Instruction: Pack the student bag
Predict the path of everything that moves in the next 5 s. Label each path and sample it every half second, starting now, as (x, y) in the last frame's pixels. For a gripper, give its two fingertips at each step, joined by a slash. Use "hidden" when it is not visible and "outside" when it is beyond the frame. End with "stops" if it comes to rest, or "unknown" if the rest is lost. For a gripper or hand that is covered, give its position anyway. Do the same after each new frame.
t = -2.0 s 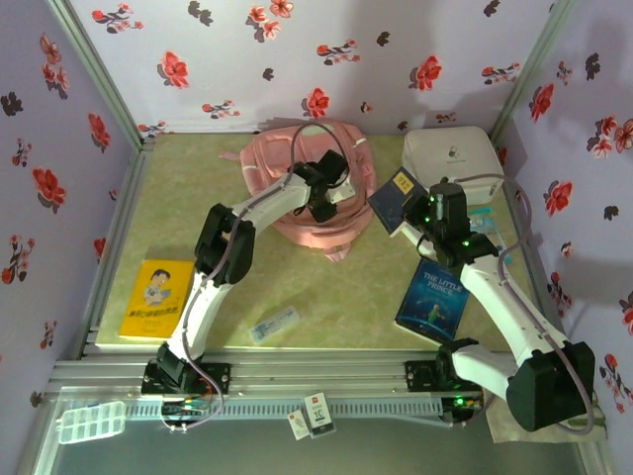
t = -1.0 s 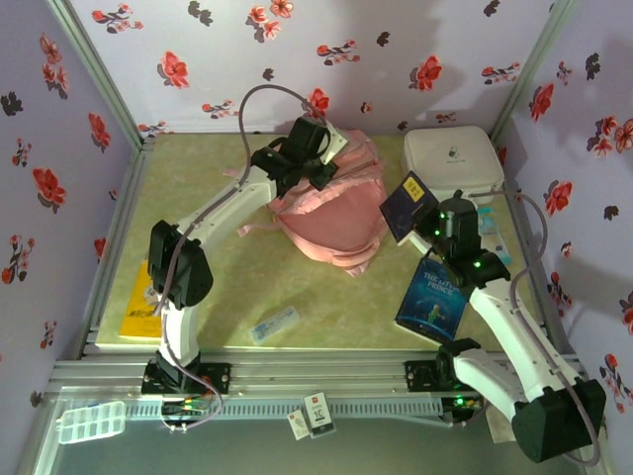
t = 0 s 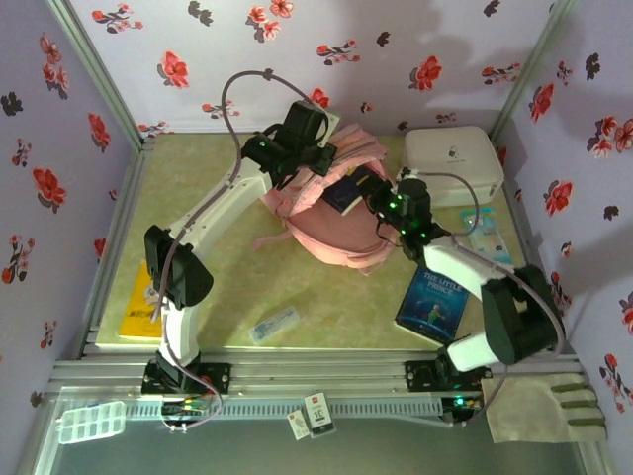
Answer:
pink backpack: (326, 196) (316, 196) (306, 197) (277, 203) (271, 202) stops
navy book with yellow label: (347, 184) (325, 182) (304, 180) hidden hidden hidden hidden hidden hidden hidden hidden
blue Little Prince book: (433, 302) (433, 302) (433, 302) (433, 302) (433, 302) (428, 299) (404, 288) (379, 276) stops
robot's left gripper: (324, 150)/(325, 151) (320, 149)/(321, 150) (293, 158)/(294, 158) (251, 187)/(279, 190) (252, 189)/(287, 192) (259, 192)/(292, 196) (284, 204)/(316, 207) (329, 231)/(361, 231) (350, 257)/(376, 257) (350, 265)/(371, 263) (353, 268)/(374, 267)
robot's right gripper: (360, 182)/(361, 184) (337, 179)/(341, 186) (342, 180)/(349, 195) (396, 214)/(415, 232) (404, 254)/(434, 274) (395, 267)/(423, 288) (349, 246)/(371, 265) (387, 246)/(411, 260) (403, 268)/(418, 275) (403, 273)/(411, 277) (401, 273)/(408, 276)

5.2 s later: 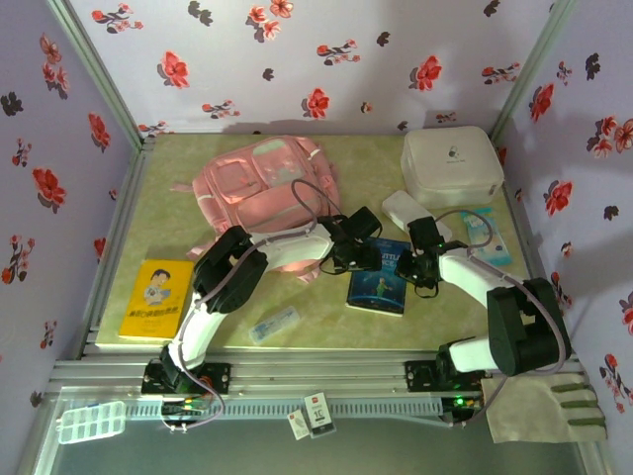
blue Little Prince book: (379, 276) (382, 277) (370, 256) (359, 235) (346, 213) (326, 183) (306, 153) (314, 159) (350, 179) (375, 192) (380, 191)
robot's left gripper: (353, 268)/(375, 266) (356, 268)/(371, 267) (371, 263)/(380, 261) (371, 260)/(374, 259) (325, 197)/(327, 196) (297, 166)/(299, 164) (294, 159)/(294, 157) (288, 170)/(292, 161) (258, 206)/(288, 198) (270, 197)/(301, 208) (283, 206)/(301, 225)
robot's right gripper: (401, 273)/(408, 277) (401, 273)/(409, 277) (402, 272)/(409, 276) (397, 267)/(411, 275) (372, 222)/(390, 239) (340, 186)/(349, 209) (323, 169)/(324, 187) (335, 175)/(336, 177) (364, 194)/(365, 195) (385, 204)/(386, 206) (389, 203)/(391, 205)

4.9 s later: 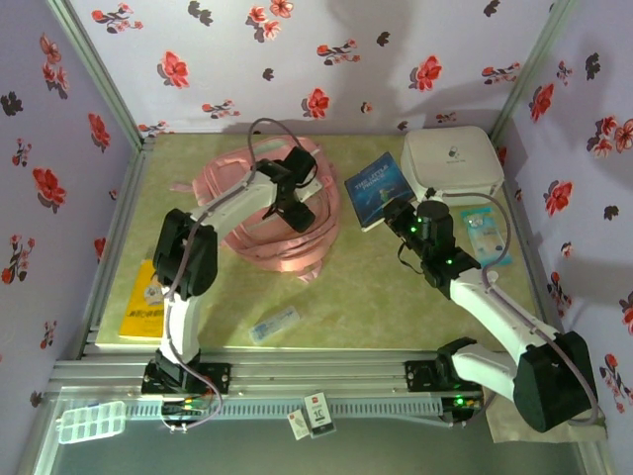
pink backpack: (271, 202) (271, 202) (270, 201) (278, 201) (286, 201) (292, 201) (299, 202) stops
blue Little Prince book: (380, 191) (380, 191) (380, 193) (373, 195) (362, 196) (340, 193) (318, 190) (300, 187) hidden hidden hidden
robot's left gripper: (282, 205)/(302, 223) (286, 207)/(302, 228) (287, 215)/(295, 228) (299, 188)/(299, 189) (302, 165)/(302, 165) (310, 159)/(311, 159) (312, 160)/(312, 160) (311, 161)/(311, 161) (299, 163)/(325, 171) (196, 226)/(225, 211) (162, 293)/(187, 266)
robot's right gripper: (389, 203)/(391, 205) (390, 203)/(391, 205) (389, 205)/(391, 207) (391, 205)/(393, 207) (375, 208)/(376, 210) (345, 205)/(346, 207) (318, 195)/(320, 198) (319, 190)/(324, 202) (372, 214)/(384, 233) (387, 209)/(408, 225) (364, 209)/(387, 223)

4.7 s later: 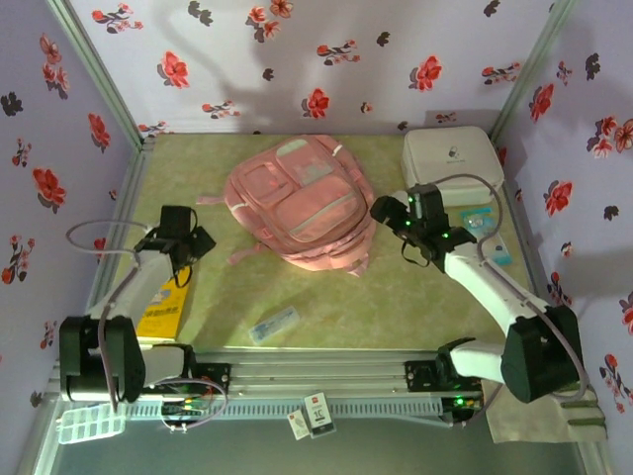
yellow book: (157, 299) (157, 299) (195, 273) (217, 260) (217, 260) (217, 260) (217, 260) (216, 259) (214, 253) (212, 247) (231, 227)
robot's left gripper: (174, 264)/(203, 242) (170, 298)/(194, 271) (211, 263)/(231, 237) (212, 248)/(236, 224) (180, 289)/(201, 262) (191, 289)/(207, 269) (195, 288)/(209, 271) (199, 289)/(212, 271) (204, 270)/(212, 258) (211, 266)/(213, 264) (192, 244)/(194, 242)
robot's right gripper: (378, 208)/(400, 223) (362, 211)/(385, 225) (355, 209)/(377, 223) (331, 208)/(355, 217) (255, 237)/(272, 234) (238, 262)/(246, 259) (241, 264)/(247, 261) (241, 263)/(248, 260) (244, 259)/(251, 256) (245, 258)/(251, 256) (275, 231)/(291, 227)

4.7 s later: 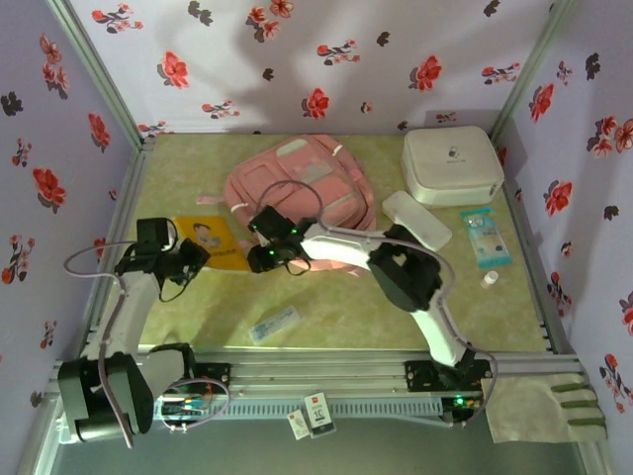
yellow book: (212, 244) (244, 216) (277, 187) (310, 158) (304, 143) (299, 133) (304, 141) (320, 153) (377, 179) (400, 214) (404, 216)
robot's left gripper: (205, 260)/(207, 258) (193, 227)/(196, 225) (259, 185)/(262, 182) (302, 179)/(304, 177) (298, 166)/(300, 164) (297, 156)/(298, 154) (296, 158)/(297, 156) (282, 182)/(300, 167) (302, 200)/(335, 204) (314, 207)/(339, 224) (320, 214)/(339, 232)
robot's right gripper: (255, 264)/(265, 260) (306, 217)/(326, 215) (337, 205)/(362, 210) (333, 184)/(347, 201) (332, 170)/(337, 192) (317, 149)/(315, 173) (316, 148)/(314, 157) (333, 163)/(334, 166) (392, 189)/(394, 191) (405, 226)/(408, 228) (409, 227)/(412, 229)

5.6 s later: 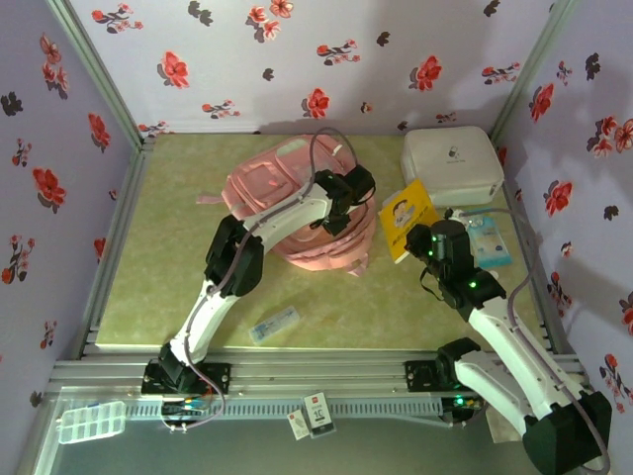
pink backpack: (302, 202) (304, 202) (309, 206) (314, 209) (317, 211) (315, 210) (313, 208) (313, 208) (309, 205) (300, 200) (290, 195)
yellow book: (410, 220) (405, 217) (378, 212) (351, 207) (334, 204) hidden hidden hidden hidden hidden hidden
robot's left gripper: (322, 215)/(329, 222) (318, 189)/(318, 189) (318, 173)/(319, 173) (320, 172)/(321, 173) (318, 171)/(319, 171) (308, 170)/(308, 170) (291, 178)/(319, 180) (226, 227)/(246, 214) (246, 223)/(252, 217) (240, 222)/(240, 222) (241, 229)/(241, 228)
robot's right gripper: (415, 229)/(418, 231) (412, 227)/(414, 229) (380, 219)/(382, 221) (365, 224)/(367, 226) (341, 202)/(343, 205) (348, 199)/(357, 211) (398, 217)/(413, 234) (368, 228)/(385, 243) (356, 230)/(372, 241) (345, 199)/(360, 207) (349, 186)/(368, 192)

